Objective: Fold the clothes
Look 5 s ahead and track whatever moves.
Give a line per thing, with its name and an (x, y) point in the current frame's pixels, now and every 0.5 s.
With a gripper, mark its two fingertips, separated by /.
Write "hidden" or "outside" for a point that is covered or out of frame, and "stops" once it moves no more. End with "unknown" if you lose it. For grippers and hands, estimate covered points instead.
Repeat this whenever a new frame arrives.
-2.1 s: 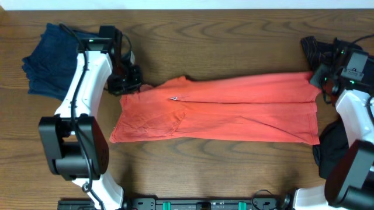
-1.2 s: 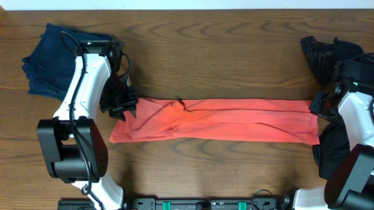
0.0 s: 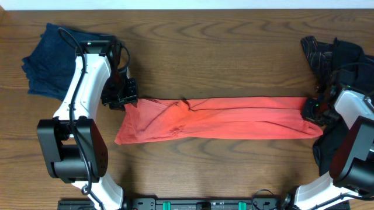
red t-shirt: (217, 119) (216, 118) (209, 118) (204, 118) stops
robot's left gripper: (126, 109)/(136, 106) (126, 109)/(136, 106) (126, 109)/(136, 106) (125, 109)/(137, 106) (123, 120)/(144, 114) (123, 120)/(144, 115) (123, 120)/(144, 115) (123, 120)/(144, 115) (121, 119)/(146, 112) (127, 119)/(151, 114) (135, 122)/(146, 120)
robot's right gripper: (308, 117)/(312, 119) (305, 104)/(306, 104) (252, 104)/(255, 104) (237, 104)/(250, 103) (247, 102)/(262, 101) (227, 111)/(242, 108) (238, 120)/(238, 120) (232, 124)/(236, 124) (227, 124)/(234, 121) (236, 104)/(248, 102) (237, 102)/(248, 101)

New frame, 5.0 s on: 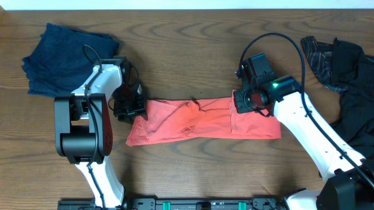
red t-shirt: (204, 119) (202, 120) (174, 113) (199, 115) (203, 116) (206, 117) (207, 117) (207, 117) (210, 118) (220, 104) (223, 102)
robot's left gripper: (135, 122)/(146, 120) (136, 124)/(136, 124) (118, 99)/(119, 99) (196, 94)/(196, 94) (224, 106)/(225, 106) (225, 112)/(233, 114) (171, 67)/(187, 69) (175, 93)/(189, 93) (173, 115)/(183, 114) (174, 100)/(187, 97) (185, 67)/(207, 70)
robot's right gripper: (237, 102)/(248, 101) (256, 103)/(267, 103) (277, 103)/(289, 105) (279, 104)/(291, 106) (280, 105)/(292, 107) (276, 104)/(288, 105) (240, 101)/(251, 100) (229, 121)/(240, 119) (231, 115)/(242, 114) (248, 84)/(267, 80) (256, 81)/(282, 77)

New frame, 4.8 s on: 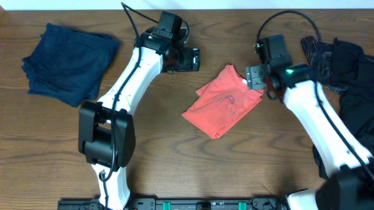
red t-shirt: (223, 102) (223, 102) (222, 103) (175, 69) (118, 50) (86, 50) (72, 64) stops
robot's left gripper: (176, 64)/(200, 64) (198, 73)/(219, 78) (218, 89)/(219, 89) (174, 55)/(175, 55) (108, 29)/(109, 28) (36, 39)/(56, 29) (9, 53)/(34, 34) (110, 53)/(138, 50) (109, 76)/(139, 76) (105, 101)/(138, 103) (107, 116)/(139, 118)
robot's right gripper: (253, 75)/(278, 71) (258, 89)/(284, 85) (260, 90)/(287, 86) (288, 84)/(319, 86) (293, 87)/(323, 90) (293, 87)/(323, 90) (292, 88)/(323, 91) (268, 63)/(301, 65) (277, 69)/(312, 71) (286, 111)/(320, 118) (283, 139)/(316, 146)

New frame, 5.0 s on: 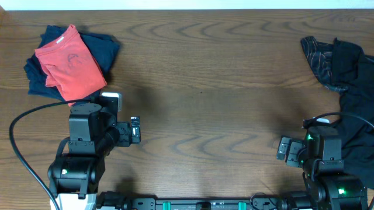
robot's left gripper: (107, 116)/(139, 118) (108, 116)/(139, 118) (108, 116)/(139, 118) (108, 116)/(139, 118) (108, 116)/(139, 118) (108, 116)/(139, 118) (108, 116)/(139, 118) (106, 119)/(138, 121) (108, 124)/(139, 127) (108, 117)/(139, 119) (107, 117)/(138, 119)
robot's right gripper: (283, 139)/(316, 146) (285, 139)/(319, 146) (288, 125)/(324, 128) (275, 117)/(309, 116) stops

